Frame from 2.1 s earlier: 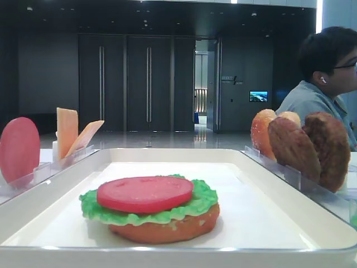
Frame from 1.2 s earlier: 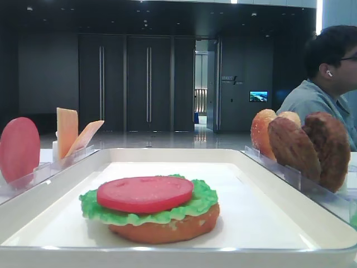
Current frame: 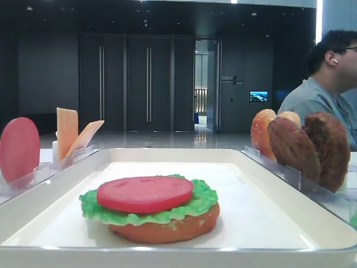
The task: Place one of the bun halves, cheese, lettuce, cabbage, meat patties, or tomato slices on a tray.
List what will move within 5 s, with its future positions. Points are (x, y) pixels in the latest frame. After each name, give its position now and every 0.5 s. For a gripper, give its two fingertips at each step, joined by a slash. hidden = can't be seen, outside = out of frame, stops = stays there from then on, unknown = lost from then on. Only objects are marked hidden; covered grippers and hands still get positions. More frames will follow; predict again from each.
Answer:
robot's right gripper: outside outside outside outside outside outside outside outside outside (341, 8)/outside (291, 36)/(335, 35)

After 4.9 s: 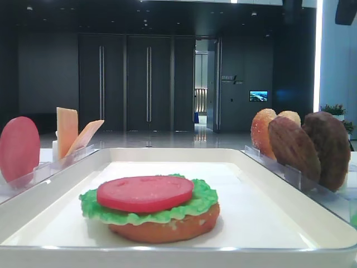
brown meat patty: (295, 152) (295, 152) (295, 152) (295, 152) (295, 152) (295, 152) (295, 152) (294, 152) (294, 154) (297, 153) (306, 148)
robot's right gripper: (294, 30)/(338, 30) (278, 72)/(323, 72) (266, 70)/(311, 71) (248, 86)/(292, 89) (249, 117)/(293, 118) (255, 129)/(298, 128) (258, 138)/(299, 136) (254, 145)/(295, 143) (264, 143)/(288, 141) (279, 142)/(291, 140) (293, 136)/(305, 134)

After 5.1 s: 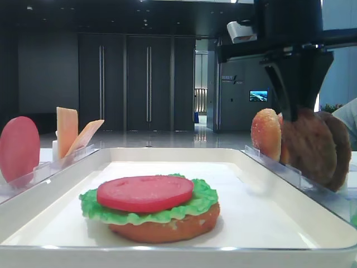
brown meat patty: (308, 147) (297, 105) (244, 82) (172, 68) (100, 70) (99, 92) (113, 117) (123, 137) (127, 145) (130, 154) (140, 163)
robot's right gripper: (294, 127)/(307, 125) (282, 85)/(294, 85) (241, 44)/(255, 47) (163, 25)/(177, 33) (97, 33)/(111, 47) (125, 41)/(135, 54) (128, 83)/(139, 96) (130, 101)/(140, 113) (137, 117)/(148, 129) (139, 122)/(149, 134) (130, 113)/(163, 148)

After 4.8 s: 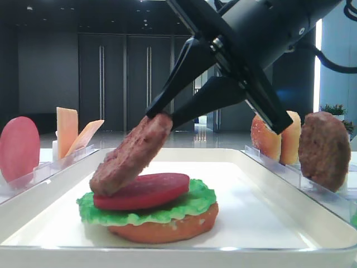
brown meat patty: (131, 155) (149, 172) (153, 183) stops
robot's right gripper: (139, 123)/(152, 136) (139, 128)/(188, 171) (154, 119)/(204, 154) (179, 108)/(229, 134) (227, 73)/(275, 87) (277, 34)/(319, 33) (319, 37)/outside outside outside outside outside

